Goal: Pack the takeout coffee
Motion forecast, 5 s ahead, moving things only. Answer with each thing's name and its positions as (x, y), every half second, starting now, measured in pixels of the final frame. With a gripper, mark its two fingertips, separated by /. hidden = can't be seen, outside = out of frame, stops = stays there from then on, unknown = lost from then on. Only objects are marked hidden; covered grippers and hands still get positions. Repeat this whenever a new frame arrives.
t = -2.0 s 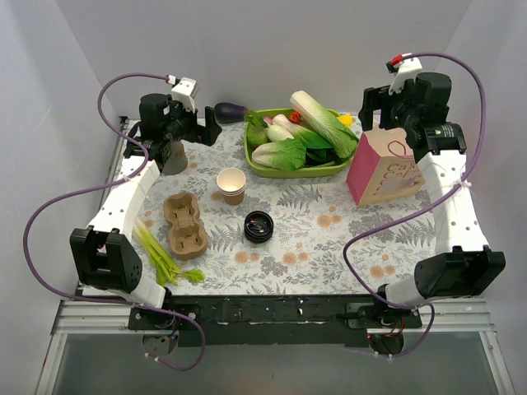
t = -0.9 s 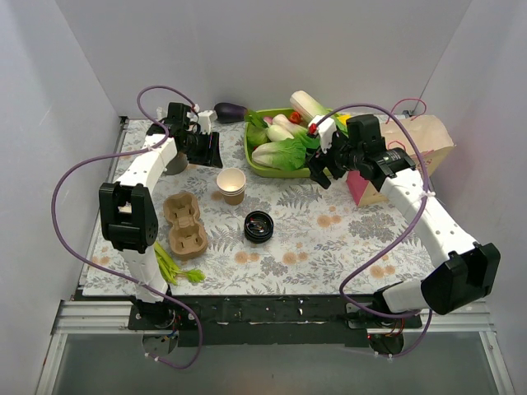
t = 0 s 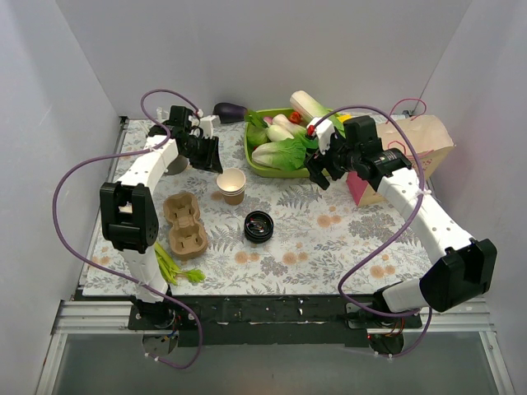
brown paper cup: (231, 184) (232, 184) (233, 184) (231, 177) (229, 170) (230, 174) (233, 183) (234, 186) (235, 185) (242, 180) (251, 172)
stack of brown paper cups: (232, 188) (233, 188) (233, 188) (231, 181) (228, 175) (230, 178) (233, 187) (234, 190) (235, 188) (240, 183) (240, 180)
robot's left gripper: (219, 171)/(223, 172) (221, 172)/(223, 172) (221, 173)/(223, 173) (220, 173)/(221, 173) (215, 164)/(216, 164) (219, 161)/(220, 161) (223, 172)/(224, 172) (224, 173)/(225, 173) (224, 172)/(225, 172) (216, 165)/(227, 165) (221, 176)/(230, 175)
robot's right gripper: (311, 177)/(327, 158) (311, 177)/(327, 157) (311, 178)/(327, 158) (312, 177)/(328, 158) (306, 177)/(321, 158) (275, 166)/(290, 155) (250, 171)/(260, 166) (244, 175)/(251, 171) (246, 174)/(247, 173) (250, 171)/(250, 171) (255, 165)/(255, 165)

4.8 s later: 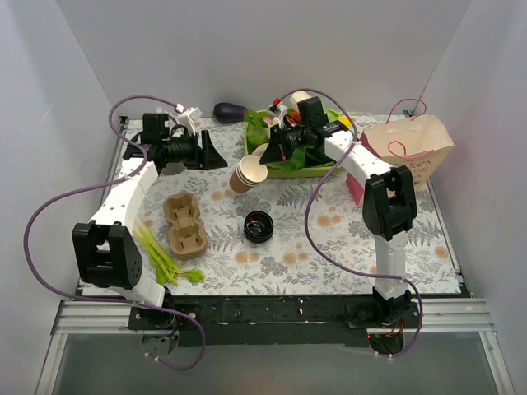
brown paper cup: (249, 173) (253, 172) (256, 171) (302, 205) (311, 216) stops
stack of brown paper cups: (245, 176) (232, 186) (219, 195) (217, 193) (215, 189) stops
robot's left gripper: (217, 163)/(227, 164) (224, 174)/(232, 173) (217, 175)/(228, 174) (212, 175)/(225, 173) (215, 171)/(228, 169) (215, 172)/(229, 170) (213, 172)/(227, 170) (209, 156)/(228, 155) (193, 145)/(216, 143) (189, 155)/(212, 153) (189, 155)/(212, 153)
robot's right gripper: (260, 161)/(260, 161) (254, 165)/(254, 165) (264, 159)/(264, 159) (314, 192)/(314, 192) (319, 204)/(319, 204) (316, 203)/(321, 198) (300, 195)/(304, 187) (268, 212)/(267, 203) (266, 241)/(263, 232) (261, 241)/(259, 231) (261, 241)/(259, 231)

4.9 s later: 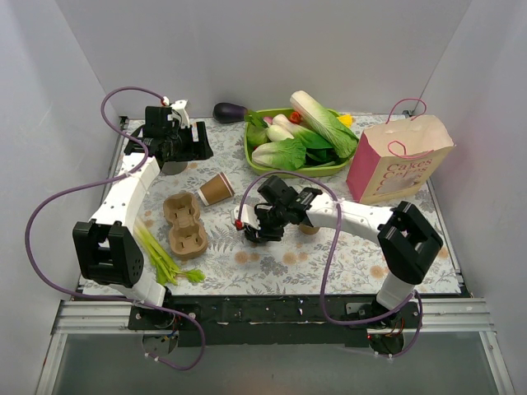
black cup lid: (259, 224) (259, 224) (254, 213) (264, 196) (270, 186) (271, 189) (278, 193) (288, 196) (290, 200) (290, 204) (290, 209)
robot's left gripper: (189, 155)/(212, 153) (190, 155)/(212, 153) (195, 157)/(216, 160) (225, 158)/(231, 182) (255, 167)/(251, 193) (268, 188)/(263, 207) (271, 189)/(270, 198) (280, 187)/(281, 193) (284, 196)/(286, 197) (284, 201)/(285, 201) (282, 207)/(284, 206)
robot's right gripper: (261, 240)/(259, 230) (260, 240)/(259, 234) (256, 227)/(256, 226) (270, 190)/(270, 189) (270, 198)/(270, 197) (273, 200)/(273, 199) (275, 199)/(275, 198) (317, 178)/(322, 171) (340, 191)/(340, 191) (330, 210)/(330, 210) (313, 217)/(313, 217)

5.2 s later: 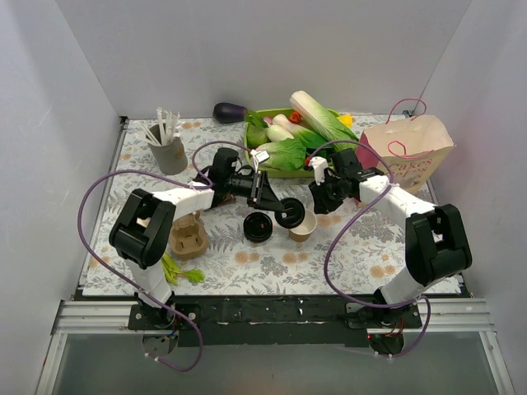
black cup lid: (290, 212) (294, 217) (297, 218) (297, 219) (299, 222) (301, 224) (303, 225) stops
robot's left gripper: (283, 210)/(285, 209) (287, 213)/(289, 211) (289, 214)/(293, 211) (289, 216)/(295, 213) (291, 221)/(299, 220) (293, 221)/(302, 222) (295, 222)/(304, 225) (296, 223)/(307, 227) (295, 221)/(308, 227) (296, 215)/(310, 222) (297, 205)/(305, 210)
robot's right gripper: (315, 211)/(319, 208) (311, 220)/(319, 214) (308, 223)/(313, 217) (307, 220)/(313, 215) (307, 219)/(314, 215) (308, 219)/(315, 214) (310, 221)/(318, 216) (311, 228)/(318, 223) stops

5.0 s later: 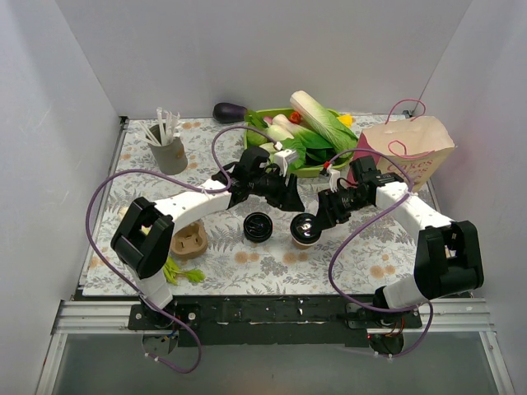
robot's left gripper: (297, 205)/(305, 209) (299, 212)/(305, 216) (299, 214)/(307, 218) (287, 213)/(298, 215) (292, 218)/(301, 218) (293, 225)/(300, 224) (293, 227)/(299, 226) (293, 226)/(298, 226) (294, 226)/(298, 228) (296, 215)/(302, 219) (262, 197)/(271, 210)
robot's right gripper: (311, 229)/(319, 226) (310, 230)/(319, 226) (311, 229)/(320, 225) (311, 226)/(319, 223) (310, 226)/(316, 225) (309, 233)/(315, 233) (309, 233)/(313, 234) (308, 232)/(312, 233) (307, 231)/(310, 232) (310, 216)/(316, 212) (312, 250)/(318, 226)

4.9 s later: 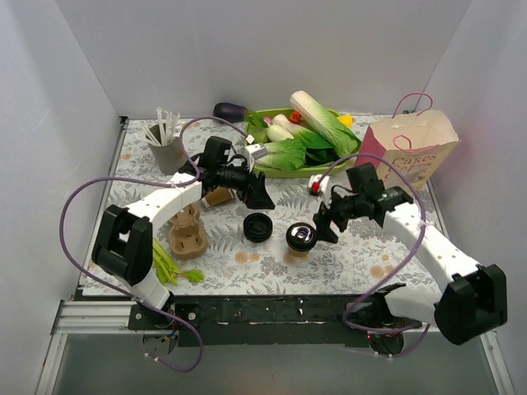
brown paper cup: (301, 239) (298, 237) (296, 222) (294, 208) (292, 200) stops
black cup lid: (301, 236) (299, 234) (296, 219) (294, 204) (292, 194) stops
robot's left gripper: (267, 195)/(275, 207) (251, 206)/(262, 218) (249, 206)/(261, 218) (234, 189)/(252, 200) (213, 176)/(230, 193) (200, 183)/(215, 198) (205, 190)/(217, 200) (206, 189)/(220, 198) (209, 194)/(221, 202) (211, 198)/(220, 208) (212, 199)/(220, 210)
robot's right gripper: (313, 237)/(319, 216) (305, 248)/(314, 221) (297, 235)/(310, 210) (297, 211)/(311, 190) (270, 185)/(281, 164) (241, 192)/(246, 182) (231, 186)/(235, 179) (233, 183)/(238, 177) (233, 182)/(238, 176) (237, 182)/(239, 178) (239, 186)/(240, 183)

